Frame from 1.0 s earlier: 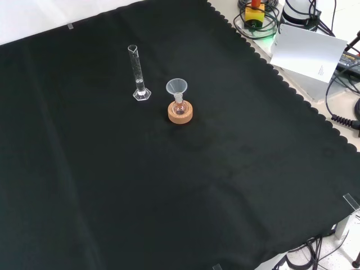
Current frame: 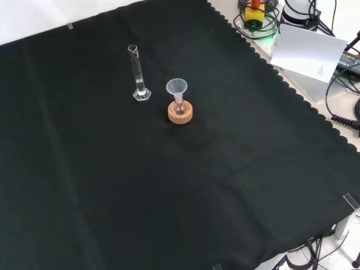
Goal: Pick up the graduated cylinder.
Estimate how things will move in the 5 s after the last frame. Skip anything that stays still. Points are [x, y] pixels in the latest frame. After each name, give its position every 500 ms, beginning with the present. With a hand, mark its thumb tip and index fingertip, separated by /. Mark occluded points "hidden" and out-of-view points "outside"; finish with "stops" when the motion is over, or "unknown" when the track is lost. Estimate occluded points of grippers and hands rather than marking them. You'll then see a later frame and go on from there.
white and black robot hand: outside outside outside [149, 13]/[116, 3] [143, 28]/[107, 17] [146, 35]/[109, 23] [140, 13]/[105, 4] [143, 25]/[109, 16] [150, 46]/[116, 39] [153, 58]/[120, 54] [152, 64]/[120, 61]

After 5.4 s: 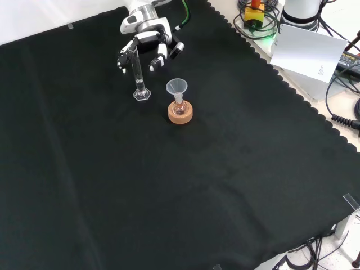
glass graduated cylinder: [138, 73] [138, 73] [138, 73] [138, 73] [138, 73] [138, 73] [137, 72] [137, 69] [136, 67] [140, 58] [144, 48]
white and black robot hand: [152, 69]/[120, 67] [151, 71]/[121, 69] [150, 73]/[122, 72] [148, 75]/[122, 74] [147, 76]/[121, 75] [145, 76]/[121, 76] [145, 76]/[122, 76] [144, 73]/[124, 73] [143, 71]/[126, 71] [147, 64]/[130, 64] [152, 55]/[135, 55]

